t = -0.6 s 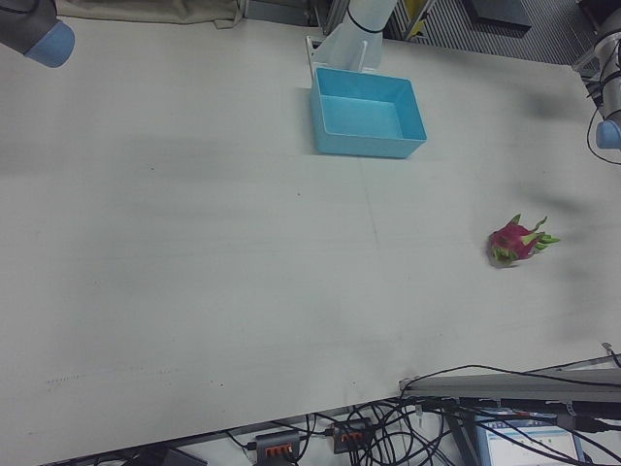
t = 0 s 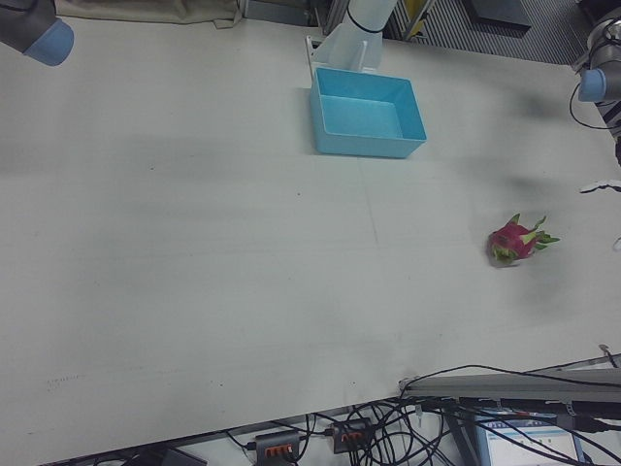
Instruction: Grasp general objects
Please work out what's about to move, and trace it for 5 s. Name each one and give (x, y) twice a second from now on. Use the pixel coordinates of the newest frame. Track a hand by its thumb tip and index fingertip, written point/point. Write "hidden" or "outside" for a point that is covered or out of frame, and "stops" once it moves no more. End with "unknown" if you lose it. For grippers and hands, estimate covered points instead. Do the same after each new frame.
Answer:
pink dragon fruit: (516, 241) (516, 241) (516, 241) (516, 241) (516, 240) (516, 240) (516, 239) (516, 238) (515, 232) (512, 212) (488, 158)
white five-fingered robot hand: (581, 190)/(614, 249) (547, 192)/(581, 253) (514, 194)/(547, 258) (493, 199)/(525, 263) (496, 208)/(524, 268) (498, 218)/(523, 273) (499, 222)/(520, 272) (497, 221)/(517, 264) (496, 215)/(515, 254) (495, 195)/(510, 235) (479, 135)/(481, 182)

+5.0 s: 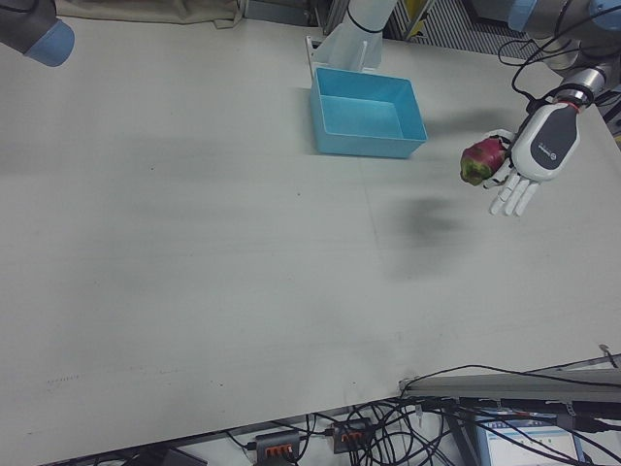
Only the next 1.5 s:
pink dragon fruit: (491, 161) (434, 111) (376, 61) (352, 63)
white five-fingered robot hand: (482, 138)/(485, 185) (432, 89)/(421, 128) (381, 40)/(356, 71) (365, 38)/(329, 65)

